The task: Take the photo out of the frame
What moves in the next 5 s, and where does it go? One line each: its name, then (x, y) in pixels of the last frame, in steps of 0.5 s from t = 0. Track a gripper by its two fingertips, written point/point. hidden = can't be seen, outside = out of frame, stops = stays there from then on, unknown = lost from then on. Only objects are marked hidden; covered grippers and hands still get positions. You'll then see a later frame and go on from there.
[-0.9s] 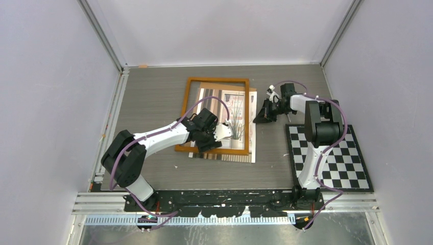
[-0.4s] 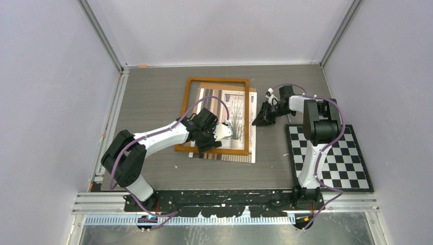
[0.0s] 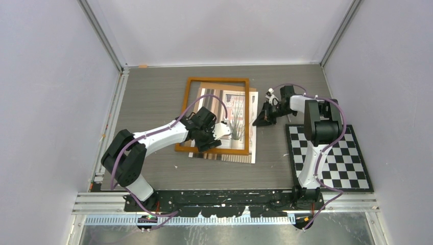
photo of a potted plant: (226, 124) (232, 122) (238, 120) (239, 120) (249, 115) (261, 108) (275, 100) (288, 75) (281, 72) (236, 88) (223, 99)
robot's left gripper: (204, 137)/(208, 149) (207, 136)/(210, 148) (207, 135)/(211, 146) (207, 135)/(211, 146) (200, 132)/(208, 147) (170, 110)/(185, 112) (175, 112)/(189, 110) (187, 111)/(200, 111) (185, 109)/(199, 110) (164, 101)/(180, 104) (160, 104)/(177, 108)
robot's right gripper: (254, 125)/(254, 125) (259, 122)/(259, 122) (262, 116)/(263, 116) (260, 124)/(261, 125) (268, 115)/(268, 115) (277, 113)/(277, 113) (289, 101)/(289, 101) (301, 79)/(301, 79) (289, 72)/(289, 72) (245, 75)/(245, 75) (239, 91)/(239, 91)

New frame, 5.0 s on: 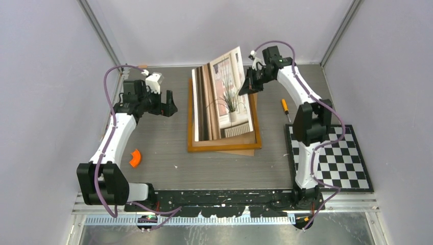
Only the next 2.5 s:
photo of a potted plant: (222, 99) (222, 103) (222, 107) stops
robot's left gripper: (160, 105)/(177, 109) (157, 106)/(174, 110) (156, 108)/(173, 111) (156, 108)/(173, 111) (147, 99)/(165, 101) (144, 110)/(163, 113)
robot's right gripper: (240, 94)/(240, 94) (247, 102)/(247, 102) (241, 106)/(241, 106) (240, 105)/(251, 106) (266, 86)/(282, 86) (280, 114)/(295, 116)

